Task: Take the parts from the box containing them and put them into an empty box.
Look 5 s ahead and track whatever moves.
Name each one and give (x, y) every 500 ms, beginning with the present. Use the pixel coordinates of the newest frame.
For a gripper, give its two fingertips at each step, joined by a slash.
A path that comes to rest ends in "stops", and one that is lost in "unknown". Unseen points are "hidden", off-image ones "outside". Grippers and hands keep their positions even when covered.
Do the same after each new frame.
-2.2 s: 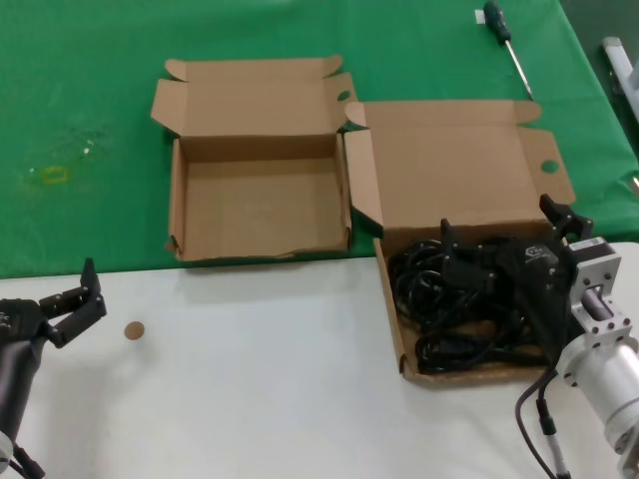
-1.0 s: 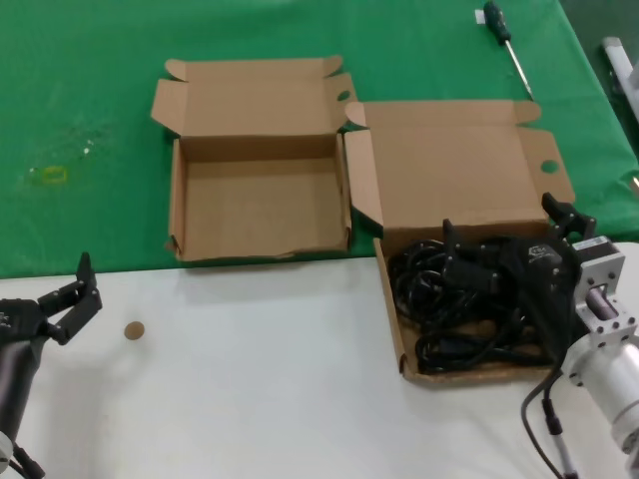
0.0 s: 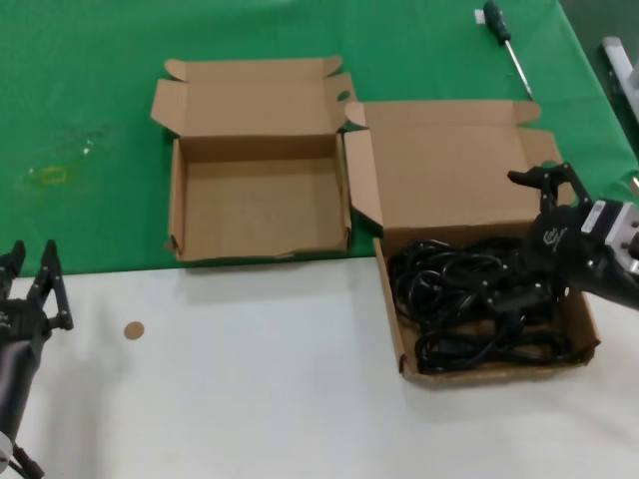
bundled black power cord: (473, 271) (473, 271) (473, 271) (473, 271) (473, 272) (473, 269) (427, 226) (343, 189) (285, 155) (251, 146) (251, 146)
robot's left gripper: (18, 251)/(57, 248) (33, 248)/(44, 247) stops
robot's right gripper: (463, 269)/(514, 179) (491, 322)/(497, 218) (492, 323)/(483, 225) (490, 315)/(479, 233) (486, 309)/(478, 253) (484, 295)/(480, 271) (444, 233)/(443, 215) (356, 200)/(356, 182) (296, 169)/(297, 153) (260, 159)/(262, 142) (263, 161)/(264, 145)

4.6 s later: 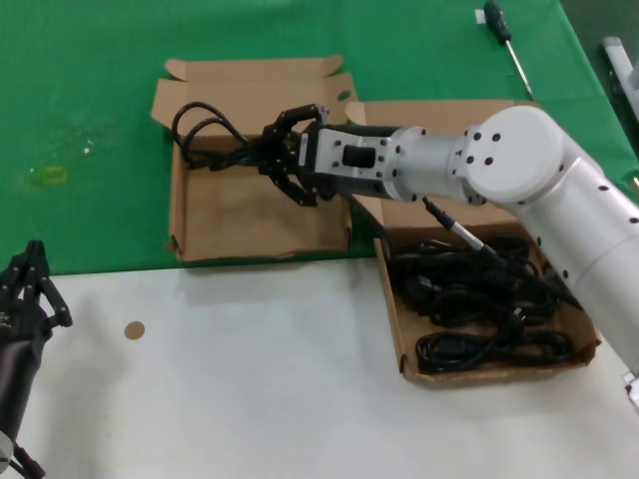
bundled black power cord: (245, 146) (252, 147) (255, 171) (254, 182) stops
robot's left gripper: (34, 248)/(43, 247) (34, 248)/(43, 247) (34, 248)/(43, 247) (34, 248)/(43, 247) (34, 248)/(43, 247) (25, 249)/(51, 248) (4, 255)/(69, 251) outside/(83, 256) outside/(90, 260) stops
robot's right gripper: (258, 161)/(260, 144) (264, 160)/(265, 144) (262, 160)/(264, 134) (271, 159)/(278, 103) (278, 164)/(295, 83) (285, 182)/(325, 96) (310, 193)/(370, 120) (350, 203)/(426, 146) (404, 216)/(492, 178) (450, 226)/(545, 202) (450, 226)/(545, 203)

